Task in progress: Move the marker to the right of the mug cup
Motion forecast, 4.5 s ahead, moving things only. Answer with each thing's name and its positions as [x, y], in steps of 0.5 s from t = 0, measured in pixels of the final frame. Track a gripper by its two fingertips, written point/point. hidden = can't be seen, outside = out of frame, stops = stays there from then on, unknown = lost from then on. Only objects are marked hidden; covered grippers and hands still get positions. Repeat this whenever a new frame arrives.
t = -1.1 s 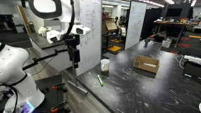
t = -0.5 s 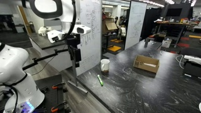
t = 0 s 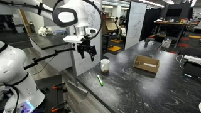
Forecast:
green marker: [100, 80] [100, 80] [100, 80] [100, 80] [100, 80] [102, 80] [106, 79] [113, 79] [116, 80] [118, 82]
gripper: [93, 60]/[84, 58] [99, 63]/[89, 64] [103, 69]/[94, 71] [106, 74]/[98, 77] [106, 78]/[99, 80] [104, 80]/[101, 81] [107, 80]/[105, 81] [115, 79]/[113, 79] [121, 81]/[119, 81] [126, 78]/[119, 79]

